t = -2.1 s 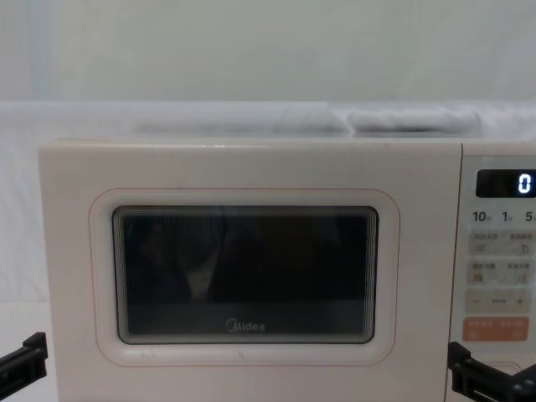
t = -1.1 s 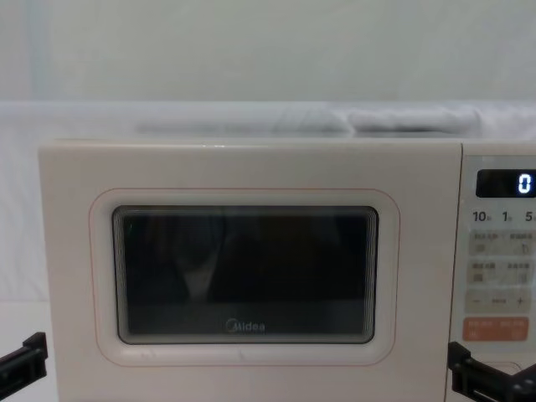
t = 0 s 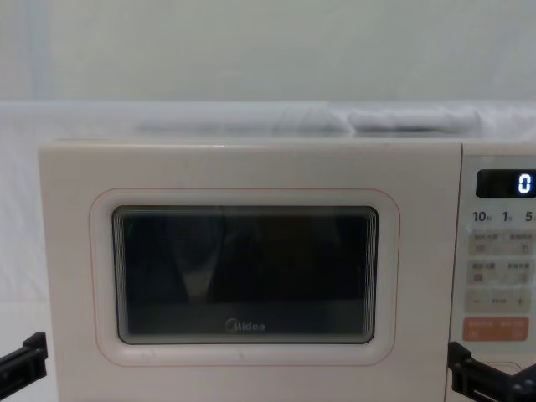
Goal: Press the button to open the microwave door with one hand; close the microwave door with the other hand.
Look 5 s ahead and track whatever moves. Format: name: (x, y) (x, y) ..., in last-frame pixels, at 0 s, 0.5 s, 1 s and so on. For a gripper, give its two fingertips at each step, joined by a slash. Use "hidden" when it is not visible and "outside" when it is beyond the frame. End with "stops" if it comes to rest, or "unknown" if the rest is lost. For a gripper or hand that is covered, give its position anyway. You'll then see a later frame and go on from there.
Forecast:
right gripper: (455, 352)/(534, 334) (468, 348)/(530, 336) (488, 345)/(515, 340) (500, 344)/(509, 342) (501, 344)/(511, 342) (500, 353)/(509, 351) (489, 368)/(498, 367) (484, 381)/(493, 379) (484, 384)/(493, 382) (484, 380)/(493, 378) (485, 376)/(493, 374)

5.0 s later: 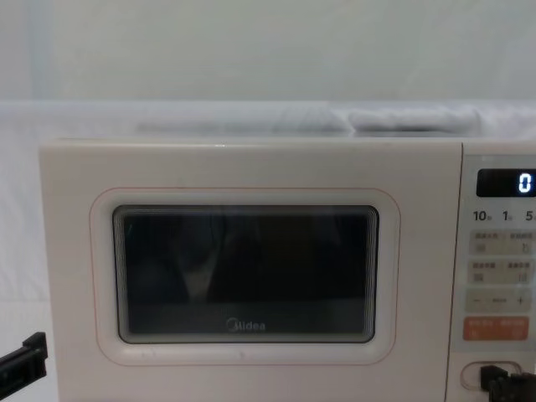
cream microwave door with dark window: (250, 276) (255, 288) (200, 299) (56, 308) (27, 309) stops

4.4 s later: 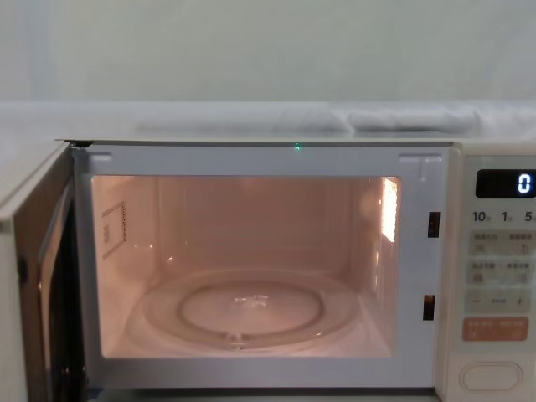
cream microwave door with dark window: (28, 308) (28, 308) (28, 308) (28, 308) (28, 308) (28, 308) (28, 308) (29, 308) (31, 309) (71, 312) (245, 317)

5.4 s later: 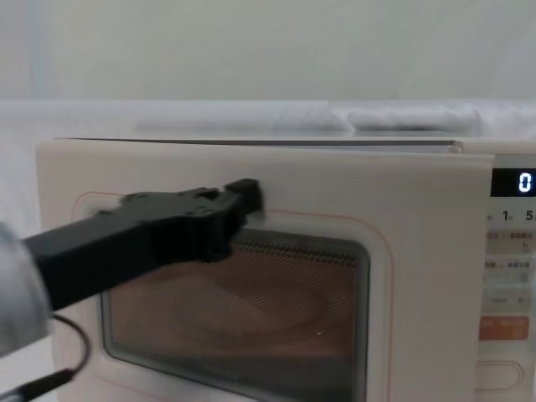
cream microwave door with dark window: (261, 304) (265, 294) (263, 289) (258, 283) (254, 278) (245, 277) stops
left gripper: (248, 189)/(256, 193) (327, 179)/(336, 183) (379, 172)/(389, 174) (380, 181)/(389, 183) (380, 174)/(390, 176) (364, 169)/(374, 171) (375, 179)/(386, 181) (301, 209)/(311, 212) (156, 260)/(166, 263) (40, 313)/(48, 316) (0, 343)/(0, 346)

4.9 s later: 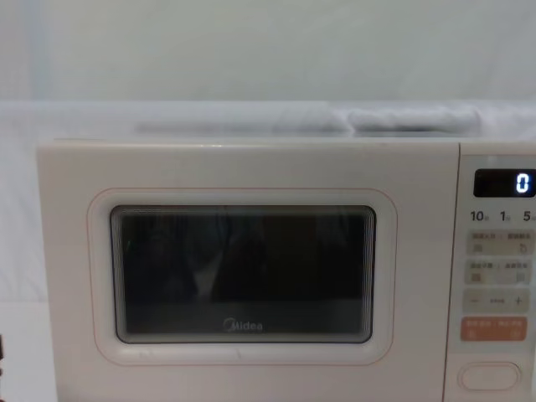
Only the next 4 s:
left gripper: (0, 343)/(0, 346) outside outside outside (0, 373)/(17, 377) (0, 367)/(37, 377) (0, 363)/(50, 379) stops

